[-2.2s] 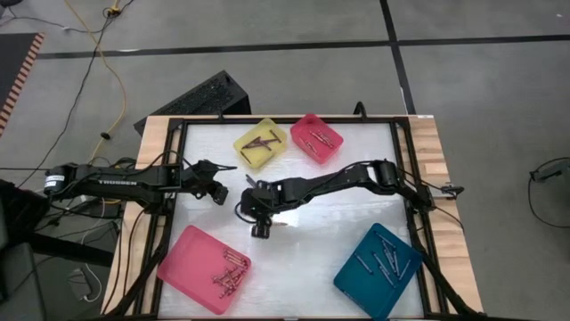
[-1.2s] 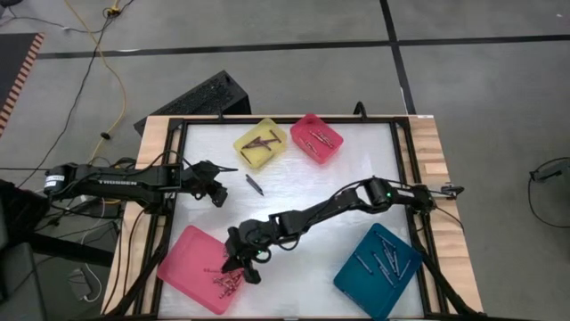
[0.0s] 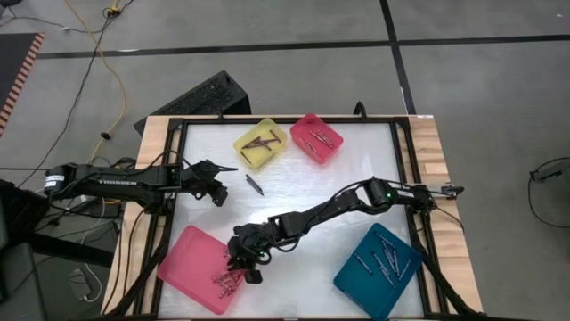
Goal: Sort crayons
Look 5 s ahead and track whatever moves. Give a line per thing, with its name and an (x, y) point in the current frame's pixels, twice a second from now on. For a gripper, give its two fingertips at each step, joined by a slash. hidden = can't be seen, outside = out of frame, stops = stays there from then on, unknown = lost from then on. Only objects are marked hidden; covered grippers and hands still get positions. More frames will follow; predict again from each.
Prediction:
red crayon: (275, 224) hidden hidden hidden hidden (273, 243) hidden hidden hidden hidden hidden
robot's right gripper: (228, 270)/(227, 265) (251, 247)/(251, 241) (274, 235)/(276, 229) (271, 229)/(273, 218) (274, 221)/(275, 212) (277, 217)/(277, 217) (274, 244)/(274, 240) (272, 253)/(273, 242) (279, 250)/(280, 240) (280, 245)/(280, 244) (279, 224)/(279, 224)

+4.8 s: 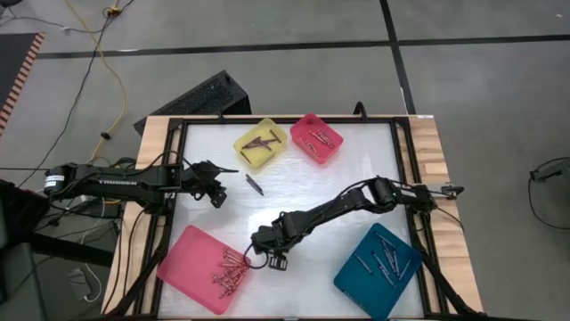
blue crayon: (255, 186) (255, 186) (255, 186) (255, 186) (255, 186) (255, 186) hidden hidden hidden hidden (244, 196)
robot's right gripper: (279, 240)/(279, 240) (285, 185)/(285, 185) (319, 128)/(319, 128) (316, 136)/(316, 136) (315, 137)/(318, 134) (284, 140)/(287, 136) (263, 163)/(266, 158) (256, 175)/(259, 171) (253, 180)/(256, 176) (254, 180)/(257, 176) (257, 184)/(260, 180)

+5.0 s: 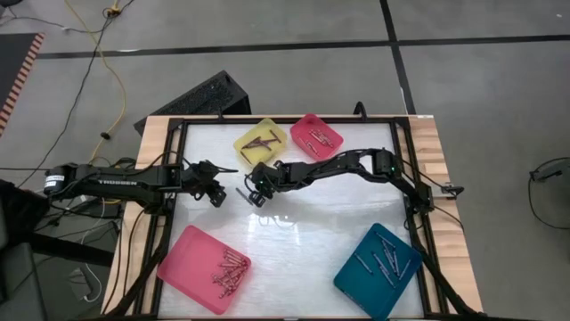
purple crayon: hidden hidden hidden (245, 153) (251, 138) (255, 139) (261, 144) (262, 146) stops
blue crayon: (244, 196) (236, 203) (232, 207) (230, 210) (230, 210) (230, 210) (230, 210) (230, 210) (230, 210) (230, 210) hidden
robot's left gripper: (221, 184)/(225, 188) (221, 184)/(225, 188) (221, 184)/(225, 188) (221, 184)/(225, 188) (222, 183)/(226, 187) (222, 183)/(226, 186) (222, 183)/(226, 186) (230, 190)/(231, 196) (238, 198)/(236, 205) (240, 205)/(237, 212) (231, 213)/(228, 219)
robot's right gripper: (257, 184)/(260, 180) (263, 187)/(263, 186) (255, 181)/(255, 180) (255, 149)/(255, 149) (261, 137)/(261, 137) (261, 137)/(261, 137) (267, 144)/(269, 142) (264, 144)/(269, 137) (267, 138)/(271, 131) stops

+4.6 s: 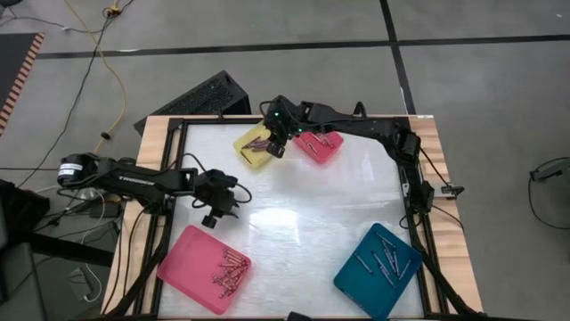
blue crayon: (230, 210) hidden hidden hidden hidden hidden hidden (324, 180) stops
robot's left gripper: (239, 208)/(236, 215) (233, 211)/(230, 218) (229, 217)/(228, 217) (245, 211)/(245, 211) (261, 191)/(261, 191) (271, 144)/(271, 144) (267, 126)/(267, 126) (259, 155)/(259, 155) (244, 155)/(244, 155) (243, 160)/(243, 160) (244, 162)/(244, 162)
robot's right gripper: (270, 137)/(273, 129) (270, 136)/(273, 129) (275, 136)/(278, 129) (294, 126)/(297, 117) (321, 149)/(324, 139) (315, 166)/(318, 156) (311, 166)/(316, 156) (334, 171)/(338, 163) (327, 173)/(330, 166) (327, 176)/(330, 169) (325, 184)/(328, 178)

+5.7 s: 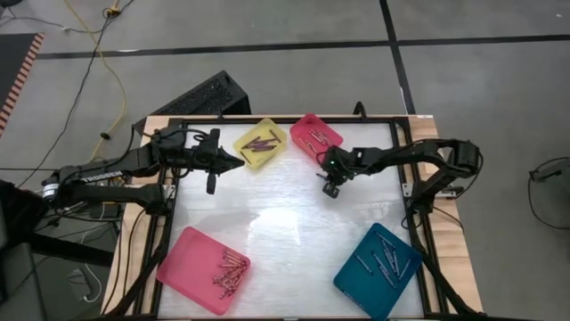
blue crayon: (326, 178) (324, 171) (349, 220) (359, 251) (364, 264) (362, 273) (358, 289) (355, 298) stops
robot's left gripper: (243, 161)/(243, 161) (243, 161)/(243, 161) (243, 162)/(243, 162) (243, 164)/(243, 164) (242, 166)/(242, 166) (241, 168)/(241, 168) (241, 169)/(241, 169) (216, 176)/(216, 176) (213, 200)/(213, 200) (203, 202)/(203, 202) (209, 205)/(209, 205)
robot's right gripper: (329, 183)/(329, 183) (326, 173)/(326, 173) (352, 224)/(352, 224) (374, 263)/(374, 262) (368, 268)/(370, 265) (362, 270)/(364, 265) (357, 241)/(352, 234) (376, 193)/(372, 186) (391, 188)/(386, 181) (379, 191)/(376, 184) (366, 205)/(363, 199)

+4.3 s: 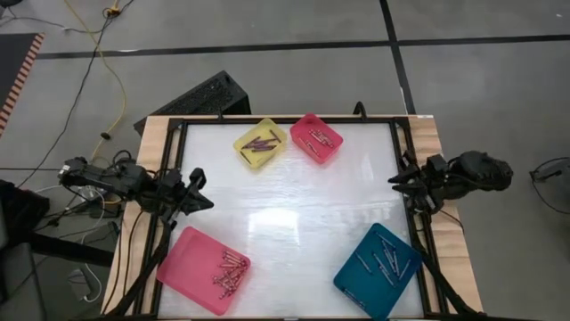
robot's right gripper: (384, 190)/(381, 184) (370, 196)/(368, 190) (362, 209)/(359, 203) (360, 209)/(358, 203) (358, 212)/(356, 206) stops

